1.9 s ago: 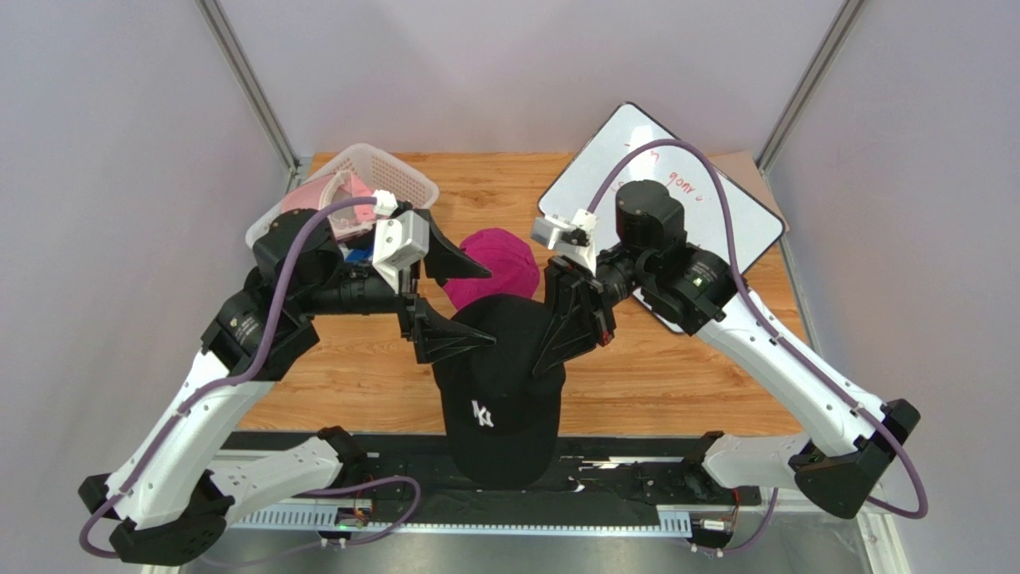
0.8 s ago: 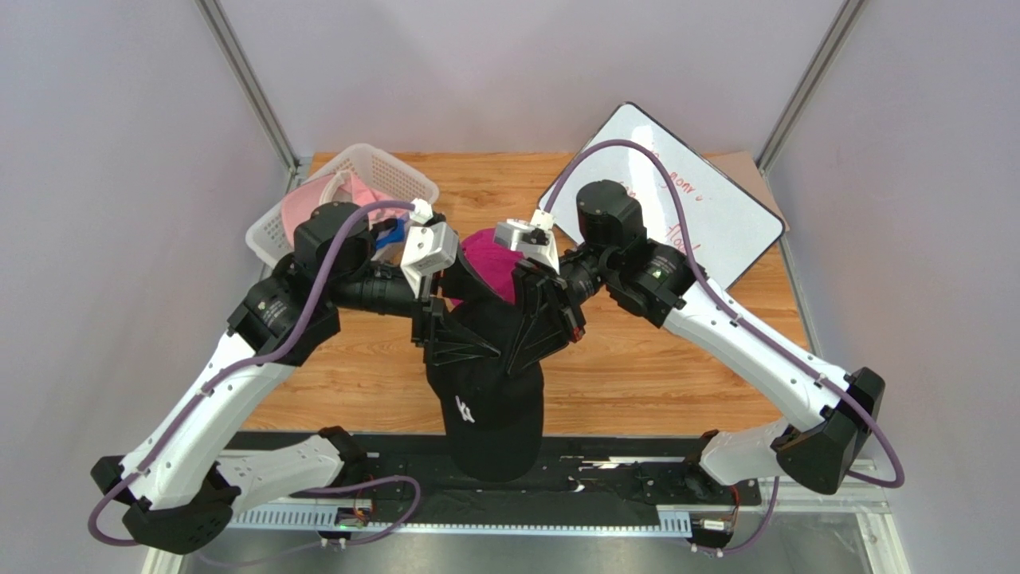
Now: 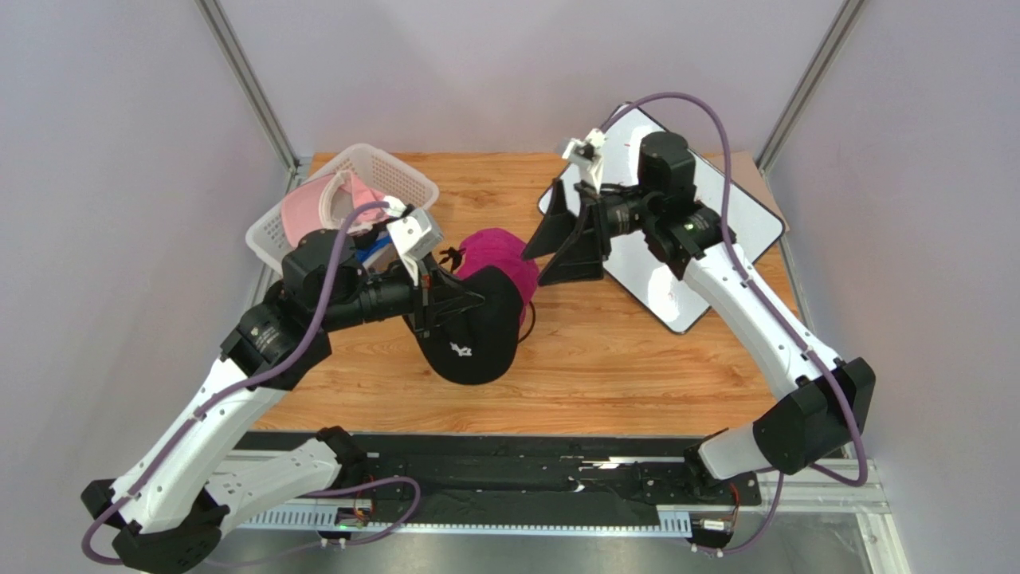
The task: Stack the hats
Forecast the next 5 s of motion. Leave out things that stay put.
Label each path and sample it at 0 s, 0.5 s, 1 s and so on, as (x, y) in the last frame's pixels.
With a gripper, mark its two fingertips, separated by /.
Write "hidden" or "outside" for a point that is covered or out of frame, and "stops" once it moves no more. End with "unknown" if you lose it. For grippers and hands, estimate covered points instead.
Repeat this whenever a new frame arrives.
black baseball cap: (472, 327) (478, 248) (486, 225) (488, 213) (508, 182) (512, 142) (531, 178) (556, 171) (559, 176) (559, 181) (556, 189)
robot's left gripper: (484, 296)/(484, 296) (457, 208)/(457, 208) (451, 186)/(451, 186) (438, 177)/(438, 177) (411, 192)/(440, 193) (355, 235)/(398, 247) (370, 240)/(411, 240) (414, 249)/(447, 249) (428, 260)/(450, 260) (440, 274)/(440, 274) (445, 283)/(445, 283)
robot's right gripper: (538, 279)/(522, 256) (542, 271)/(546, 247) (532, 276)/(532, 251) (517, 273)/(516, 255) (540, 224)/(540, 224) (557, 176)/(557, 176) (576, 199)/(576, 199) (599, 197)/(599, 197) (601, 202)/(601, 202) (602, 207)/(602, 207) (600, 214)/(600, 214)

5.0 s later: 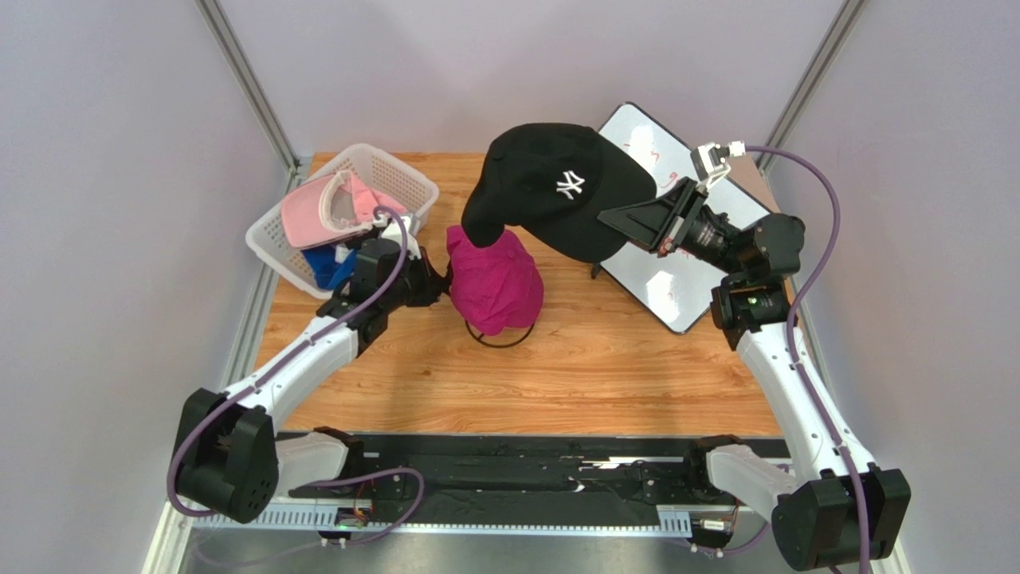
black baseball cap: (558, 188) (518, 209) (501, 232) (499, 250) (505, 263) (507, 271) (510, 274) stops
robot's right gripper: (601, 213)/(601, 213) (562, 234)/(562, 234) (541, 247)/(541, 247) (536, 260)/(536, 260) (547, 277)/(547, 277) (552, 285)/(552, 285) (557, 290)/(557, 290) (557, 294)/(557, 294) (559, 294)/(560, 296) (563, 291)/(579, 307) (593, 270)/(620, 278)

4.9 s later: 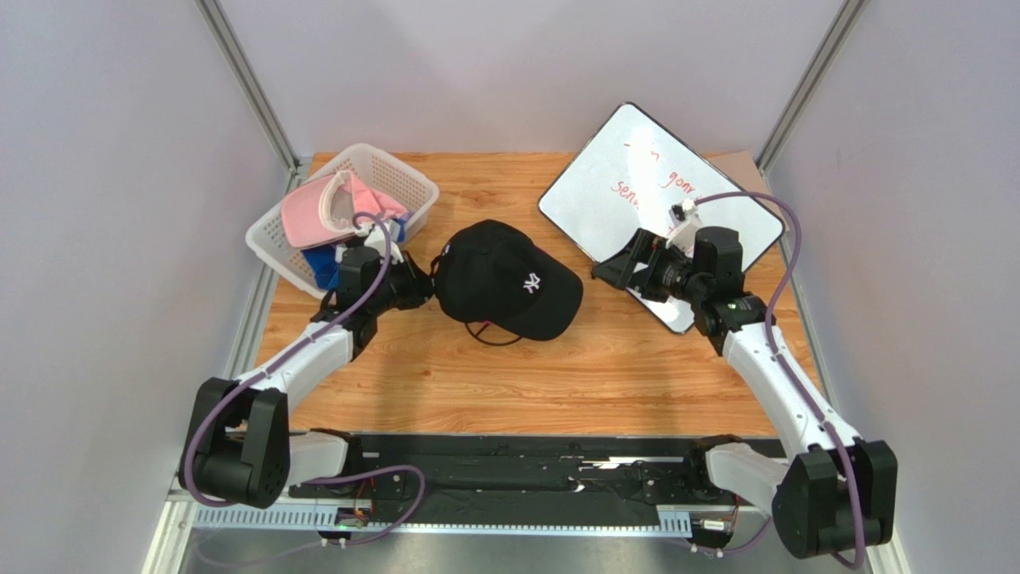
robot's left gripper: (437, 283)/(438, 283) (409, 286)/(432, 281) (386, 299)/(417, 290) (398, 266)/(427, 256) (414, 268)/(437, 260) (406, 271)/(436, 261) (343, 261)/(382, 244) (337, 243)/(377, 239) (347, 225)/(384, 227) (353, 231)/(385, 234) (368, 234)/(381, 235)
robot's right gripper: (592, 271)/(620, 279) (580, 274)/(607, 277) (557, 279)/(585, 276) (542, 288)/(569, 282) (543, 289)/(571, 283) (545, 288)/(573, 282) (549, 292)/(576, 283) (552, 297)/(579, 289) (556, 300)/(583, 292) stops

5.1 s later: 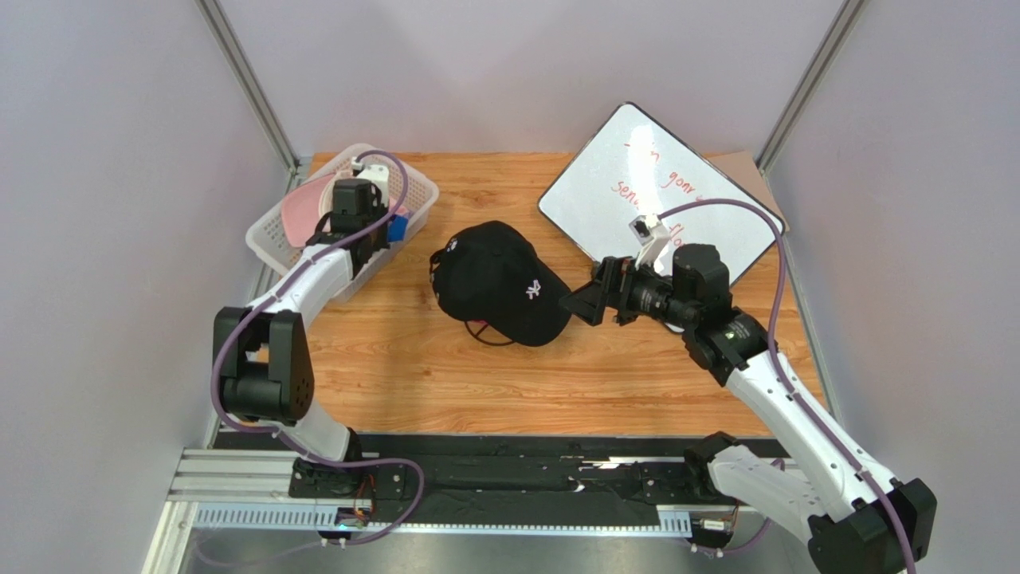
blue cap: (355, 249) (351, 242) (338, 222) (355, 222) (380, 233) (384, 231) (405, 237) (405, 232) (434, 241) (486, 244) (508, 261)
robot's left gripper: (375, 232)/(375, 232) (354, 205)/(354, 205) (308, 157)/(308, 157) (324, 133)/(324, 133) (347, 126)/(347, 126) (366, 130)/(366, 130) (369, 132)/(369, 132) (374, 150)/(374, 150) (395, 154)/(395, 154) (401, 180)/(401, 180) (406, 203)/(406, 203)
robot's right gripper: (560, 303)/(587, 295) (563, 303)/(590, 296) (561, 305)/(587, 297) (545, 307)/(561, 290) (500, 334)/(510, 291) (443, 354)/(459, 301) (420, 326)/(446, 278) (437, 287)/(440, 282) (473, 290)/(473, 290) (539, 238)/(539, 238) (548, 252)/(548, 252)

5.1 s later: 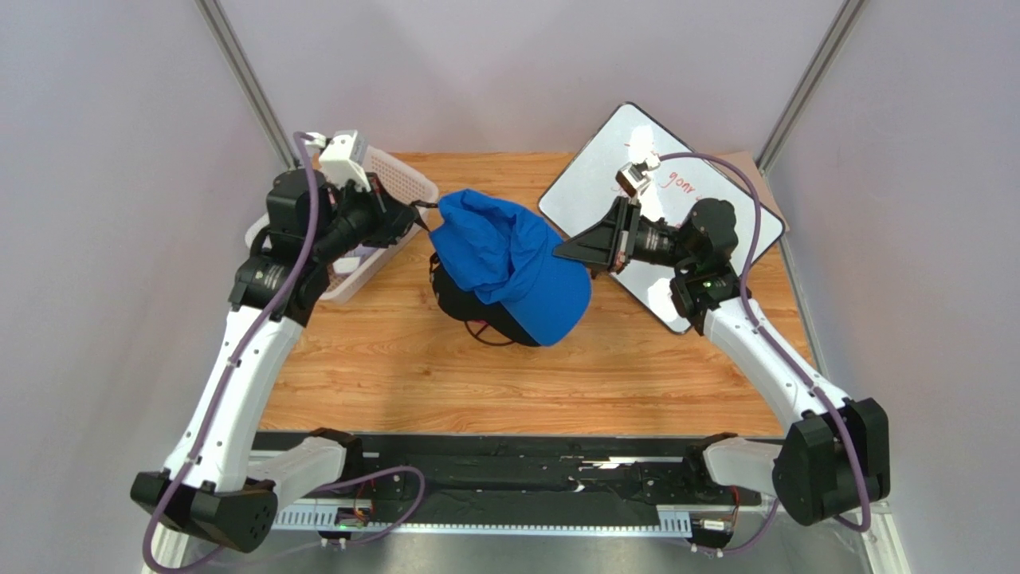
robot's left gripper: (415, 210)/(415, 210) (423, 223)/(423, 223) (428, 236)/(428, 236) (430, 247)/(430, 247) (431, 247)/(431, 247) (432, 247)/(432, 247) (432, 247)/(432, 247) (425, 240)/(425, 240) (425, 239)/(425, 239) (428, 248)/(428, 248) (431, 259)/(431, 259)
robot's right gripper: (555, 249)/(555, 249) (555, 244)/(555, 245) (557, 234)/(558, 238) (565, 250)/(573, 269) (558, 290)/(568, 302) (548, 293)/(556, 304) (543, 301)/(544, 305) (550, 290)/(550, 290) (566, 276)/(566, 276) stops

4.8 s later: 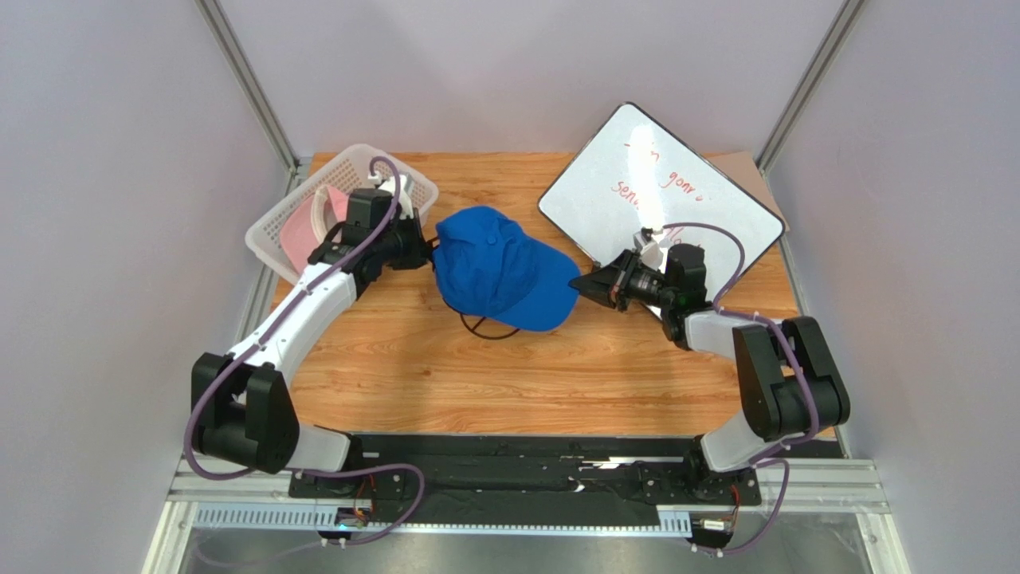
blue cap: (504, 269) (503, 272) (501, 276) (500, 280) (495, 280) (486, 279) (478, 279) stops
robot's left gripper: (431, 253)/(431, 253) (424, 266)/(424, 266) (406, 271)/(406, 271) (416, 281)/(416, 281) (412, 281)/(412, 281) (374, 295)/(414, 285) (343, 299)/(384, 283) (352, 291)/(392, 277) (320, 261)/(363, 243) (306, 242)/(343, 218) (333, 220)/(362, 197)
robot's right gripper: (572, 283)/(572, 283) (572, 281)/(572, 281) (576, 279)/(576, 279) (577, 281)/(577, 281) (592, 278)/(612, 293) (594, 273)/(616, 282) (595, 275)/(617, 283) (596, 278)/(619, 285) (597, 282)/(621, 288) stops

